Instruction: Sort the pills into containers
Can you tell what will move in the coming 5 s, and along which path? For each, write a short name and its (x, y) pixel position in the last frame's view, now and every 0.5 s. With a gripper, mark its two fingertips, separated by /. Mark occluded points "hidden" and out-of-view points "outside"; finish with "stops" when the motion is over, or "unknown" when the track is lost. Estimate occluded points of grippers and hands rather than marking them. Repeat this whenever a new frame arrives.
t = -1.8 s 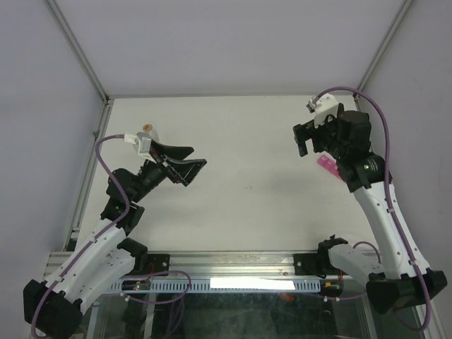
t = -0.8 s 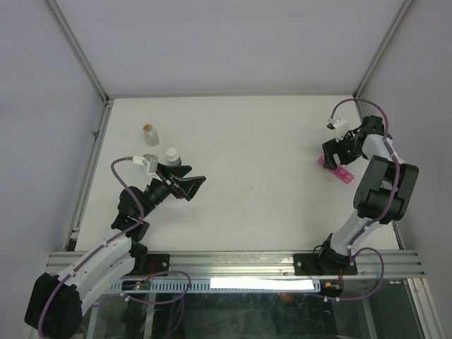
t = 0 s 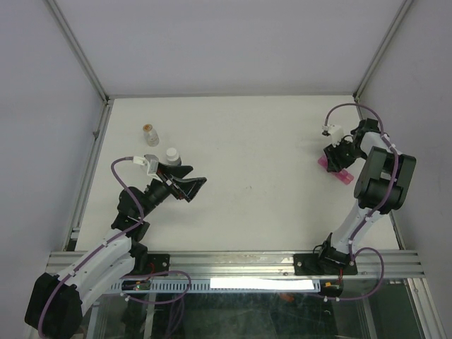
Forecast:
pink pill organizer: (335, 170) (300, 185) (264, 199) (261, 202) (259, 203) (259, 203) (258, 204) (257, 206) (254, 207) stops
robot's left gripper: (191, 166)/(205, 177) (194, 168)/(207, 181) (204, 178)/(214, 197) (218, 194)/(225, 217) (231, 203)/(235, 222) (233, 203)/(238, 221) (235, 202)/(239, 219) (236, 202)/(240, 218) (236, 202)/(240, 217) (238, 205)/(241, 214) (238, 207)/(239, 217)
robot's right gripper: (328, 170)/(335, 165) (317, 175)/(322, 169) (260, 203)/(259, 195) (256, 207)/(254, 185) (258, 216)/(251, 193) (251, 213)/(247, 197) (249, 209)/(247, 200) (245, 213)/(243, 203) (244, 214)/(242, 204) stops

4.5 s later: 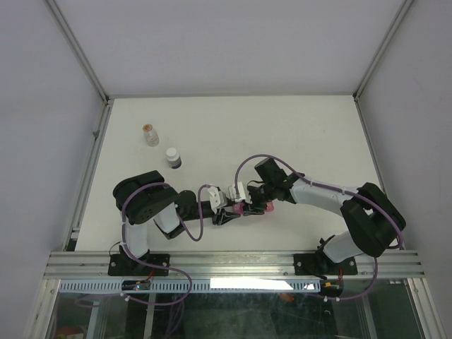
robot's left gripper: (238, 205)/(241, 214) (238, 207)/(239, 216) (237, 205)/(239, 215) (238, 205)/(239, 214) (238, 206)/(239, 215) (238, 205)/(239, 214) (232, 189)/(239, 208) (185, 135)/(203, 138) (154, 127)/(172, 122) (140, 126)/(157, 119) (145, 133)/(157, 129)
robot's right gripper: (243, 214)/(240, 205) (242, 216)/(240, 207) (243, 214)/(241, 202) (243, 204)/(243, 191) (245, 199)/(246, 193) (248, 188)/(252, 173) (248, 185)/(251, 170) (259, 178)/(263, 165) stops

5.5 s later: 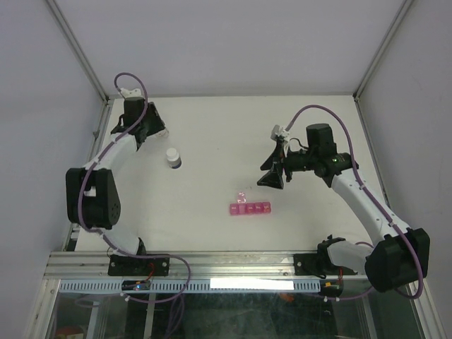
clear pill bottle: (160, 131) (195, 147) (231, 164) (253, 175) (253, 178) (250, 181) (251, 185) stops
robot's left gripper: (154, 128)/(163, 124) (211, 145)/(218, 143) (237, 167)/(245, 166) (244, 167)/(251, 166) (230, 170)/(244, 171) (214, 170)/(228, 197) (228, 179)/(235, 203) (239, 175)/(246, 199) (244, 178)/(247, 195) (244, 183)/(246, 190) (239, 181)/(252, 188)
robot's right gripper: (257, 183)/(260, 169) (261, 191)/(259, 164) (249, 190)/(250, 164) (245, 180)/(248, 164) (247, 187)/(248, 173) (251, 194)/(249, 181) (253, 199)/(251, 186) (253, 199)/(250, 187) (252, 201)/(250, 188) (252, 200)/(251, 188) (251, 197)/(250, 185)

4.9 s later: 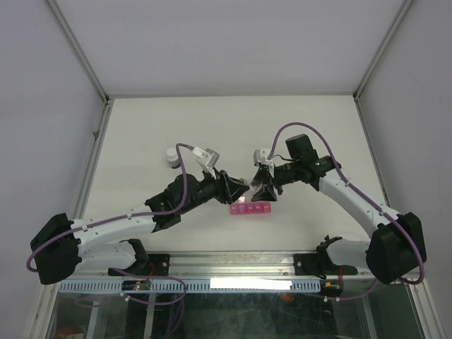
clear pill bottle: (252, 187) (251, 186) (251, 186) (251, 187) (252, 187) (251, 186) (251, 187) (251, 187) (252, 185) (251, 181) (269, 141)
orange-topped bottle cap: (244, 184) (242, 184) (242, 186) (242, 186) (244, 184) (241, 185) (241, 186) (242, 186) (244, 183) (237, 172) hidden
robot's left gripper: (241, 182)/(249, 186) (222, 182)/(235, 208) (239, 173)/(244, 198) (246, 182)/(247, 188) (244, 180)/(248, 185) (225, 172)/(240, 191) (235, 170)/(242, 198) (244, 178)/(246, 191) (244, 179)/(247, 188) (235, 172)/(241, 175) (218, 176)/(224, 176)
robot's right gripper: (251, 198)/(250, 185) (252, 198)/(250, 186) (252, 199)/(250, 187) (252, 200)/(250, 187) (252, 199)/(250, 187) (252, 199)/(250, 186) (252, 200)/(249, 187) (252, 200)/(249, 187) (252, 199)/(250, 186) (250, 193)/(249, 180) (257, 184)/(258, 172)

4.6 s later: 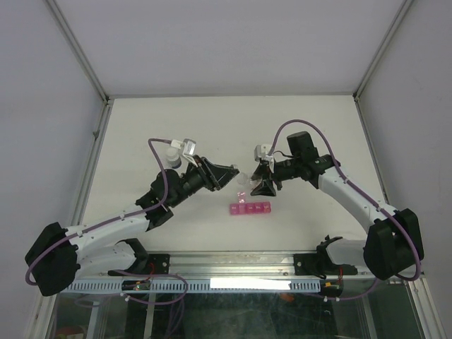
clear pill bottle: (250, 180) (276, 128) (276, 125) (267, 162) (259, 190) (256, 198) hidden hidden hidden hidden (259, 169)
orange-topped bottle cap: (234, 169) hidden hidden hidden hidden (196, 194) (196, 194) hidden hidden hidden (196, 194)
robot's left gripper: (233, 168)/(238, 170) (206, 187)/(213, 186) (185, 196)/(192, 194) (186, 198)/(195, 194) (186, 192)/(205, 191) (185, 191)/(203, 192) (184, 190)/(202, 192) (182, 190)/(200, 192) (182, 190)/(200, 191) (185, 190)/(202, 193) (190, 192)/(207, 191)
robot's right gripper: (251, 193)/(250, 180) (264, 160)/(269, 149) (272, 141)/(274, 126) (263, 173)/(265, 159) (262, 205)/(262, 193) (262, 211)/(261, 199) (261, 213)/(259, 201) (261, 209)/(259, 197) (262, 209)/(260, 196) (261, 206)/(261, 194) (255, 180)/(255, 168)

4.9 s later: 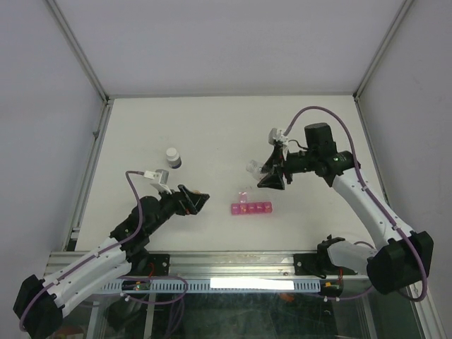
clear pill bottle: (258, 169) (266, 167) (267, 167) (267, 167) (267, 167) (267, 170) (267, 175) (265, 180) (262, 183) (261, 186) (264, 189)
orange-topped bottle cap: (196, 194) hidden hidden hidden hidden hidden (246, 184) (246, 181) (248, 180) (251, 182) (254, 186)
robot's left gripper: (191, 194)/(208, 194) (187, 189)/(209, 187) (186, 193)/(204, 193) (187, 195)/(201, 195) (189, 194)/(200, 195) (195, 192)/(204, 193) (233, 183)/(239, 184) (246, 180)/(249, 183) (245, 178)/(248, 179) (247, 181)/(251, 182) (249, 183)/(254, 185)
robot's right gripper: (257, 184)/(259, 173) (263, 181)/(261, 170) (263, 181)/(261, 170) (264, 181)/(262, 170) (264, 181)/(262, 170) (264, 182)/(262, 171) (265, 188)/(265, 173) (265, 191)/(267, 176) (262, 195)/(263, 180) (260, 196)/(261, 182) (261, 199)/(262, 186)

